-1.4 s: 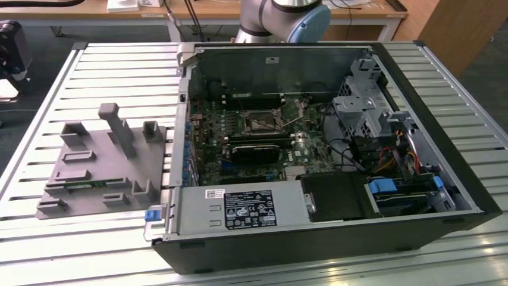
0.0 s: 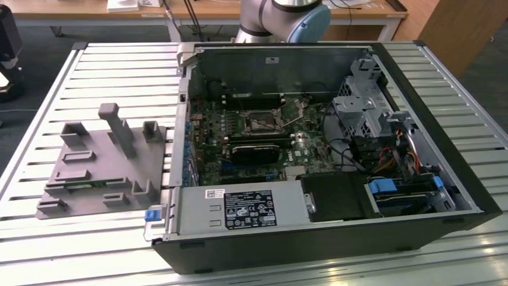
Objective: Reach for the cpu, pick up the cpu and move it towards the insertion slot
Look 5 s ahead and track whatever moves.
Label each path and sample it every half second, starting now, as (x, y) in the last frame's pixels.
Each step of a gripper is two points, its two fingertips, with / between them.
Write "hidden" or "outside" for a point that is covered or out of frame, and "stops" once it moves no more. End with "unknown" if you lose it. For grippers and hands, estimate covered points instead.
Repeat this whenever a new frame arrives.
square silver CPU: (0, 83) (0, 79) (0, 75) (0, 71) (0, 69) (1, 66) (3, 65) (5, 64) (9, 64) (12, 64) (15, 64)
gripper: (16, 80)/outside (12, 75)/outside (6, 69)/outside (5, 66)/outside (13, 66)/outside (19, 66)/outside (24, 65)/outside (28, 65)/outside (33, 65)/outside (37, 65)/outside (41, 65)/(4, 66)

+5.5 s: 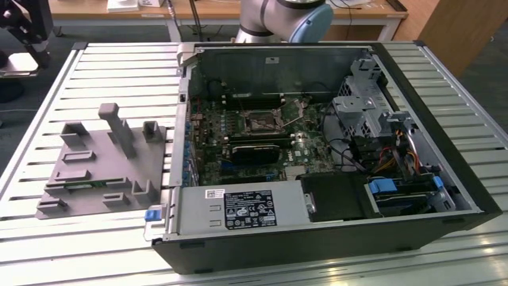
square silver CPU: (19, 64) (23, 64) (27, 64) (30, 64) (32, 64) (34, 64) (36, 64) (39, 64) (41, 64) (44, 64) (49, 64)
gripper: (45, 65)/(8, 66) (49, 65)/(12, 66) (52, 65)/(16, 66) (54, 65)/(18, 66) (56, 65)/(20, 65) (58, 65)/(22, 65) (60, 65)/(24, 65) (62, 65)/(26, 65) (64, 65)/(28, 65) (67, 65)/(31, 65) (72, 64)/(36, 65)

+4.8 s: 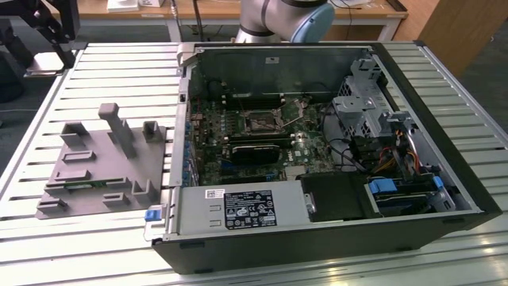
square silver CPU: (46, 64) (53, 64) (59, 64) (64, 64) (69, 64) (74, 63) (80, 63) (85, 63) (90, 63) (96, 63) (101, 63)
gripper: (69, 64)/(34, 65) (76, 64)/(40, 65) (82, 64)/(46, 65) (86, 64)/(50, 65) (90, 64)/(55, 65) (94, 64)/(60, 65) (101, 64)/(66, 64) (104, 64)/(70, 64) (108, 64)/(74, 64) (114, 64)/(80, 64) (122, 63)/(88, 64)

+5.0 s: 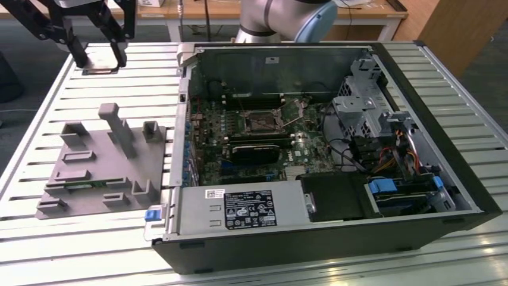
square silver CPU: (101, 63) (107, 63) (114, 62) (121, 62) (128, 62) (134, 61) (138, 61) (145, 61) (153, 60) (164, 59) (175, 57)
gripper: (122, 63)/(88, 64) (130, 63)/(96, 64) (136, 63)/(103, 63) (142, 63)/(109, 63) (148, 62)/(114, 63) (153, 62)/(119, 63) (158, 62)/(125, 63) (164, 62)/(131, 63) (172, 61)/(139, 62) (183, 60)/(151, 60) (194, 58)/(163, 59)

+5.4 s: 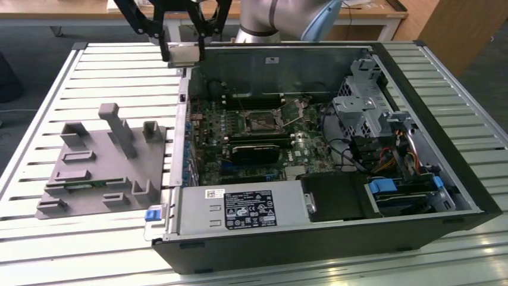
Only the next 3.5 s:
square silver CPU: (183, 56) (194, 53) (199, 50) (209, 49) (220, 47) (232, 46) (241, 46) (247, 46)
gripper: (202, 57)/(171, 58) (210, 56)/(180, 56) (216, 51)/(186, 52) (225, 49)/(196, 50) (237, 48)/(208, 49) (248, 48)/(220, 48) (256, 48)/(228, 48) (262, 48)/(234, 48)

